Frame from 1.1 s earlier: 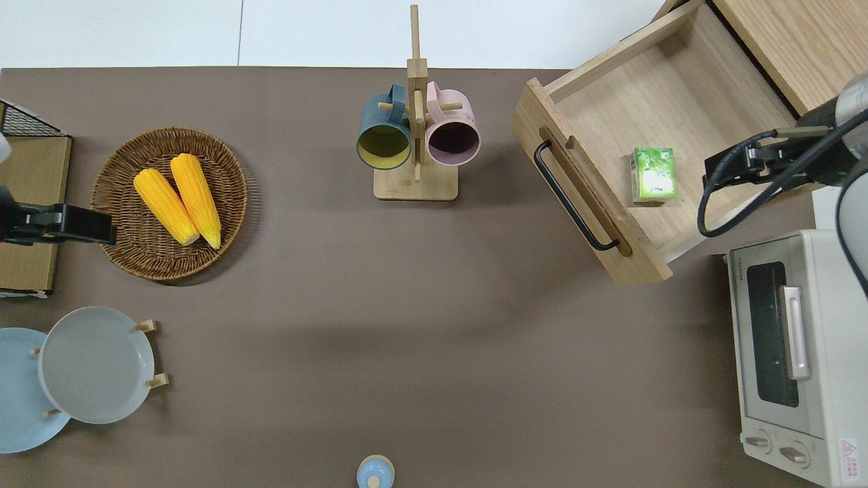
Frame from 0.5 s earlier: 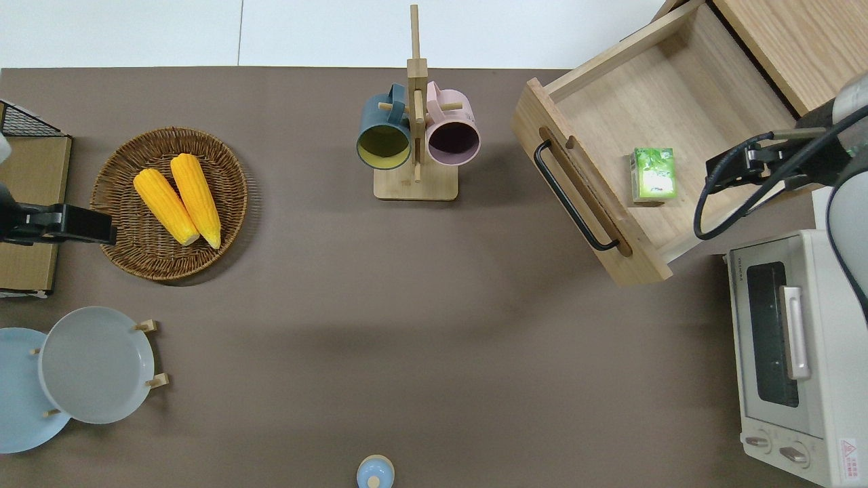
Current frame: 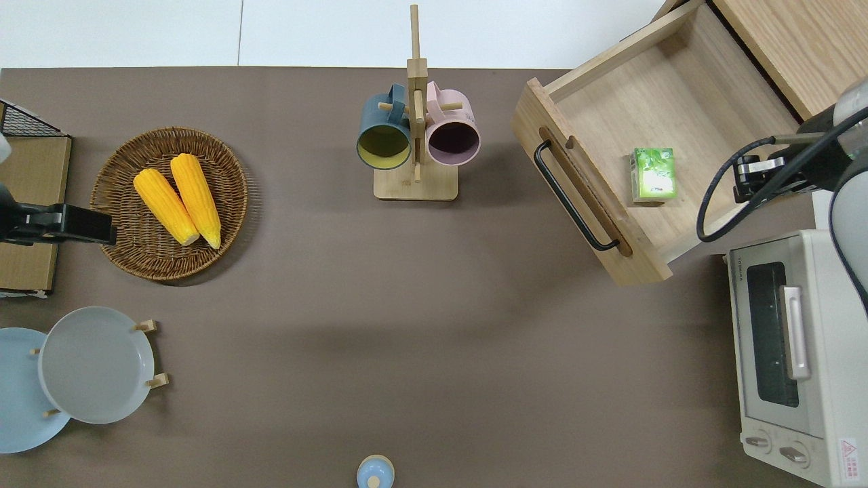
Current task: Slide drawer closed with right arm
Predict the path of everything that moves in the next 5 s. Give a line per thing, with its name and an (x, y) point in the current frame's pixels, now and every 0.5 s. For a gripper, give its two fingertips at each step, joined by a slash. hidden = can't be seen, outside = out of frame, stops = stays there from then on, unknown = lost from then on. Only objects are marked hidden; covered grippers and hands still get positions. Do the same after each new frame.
wooden drawer with black handle: (667, 141) (667, 141) (667, 141) (667, 141) (667, 141) (667, 141) (667, 141) (670, 140) (687, 129) (708, 117) (734, 101)
robot's right gripper: (752, 194)/(735, 195) (738, 195)/(737, 195) (647, 208)/(646, 208) (568, 215)/(567, 215) (524, 228)/(524, 227) (518, 220)/(518, 219) (517, 216)/(517, 215) (522, 210)/(521, 210) (538, 193)/(538, 193) (563, 181)/(563, 181) (586, 167)/(586, 167)

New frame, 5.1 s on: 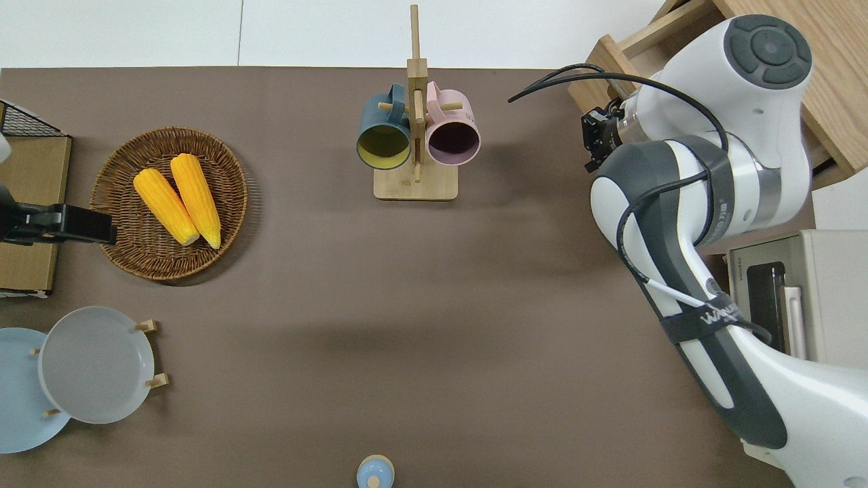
wooden drawer with black handle: (742, 96) (769, 80) (795, 65) (813, 54) (825, 47) stops
robot's right gripper: (593, 165)/(593, 164) (616, 154)/(616, 153) (645, 143)/(644, 143) (675, 134)/(674, 134) (685, 131)/(684, 130) (686, 132)/(685, 131) (685, 132)/(685, 132) (681, 132)/(680, 132) (636, 136)/(635, 136) (648, 169)/(647, 169) (717, 202)/(717, 201)

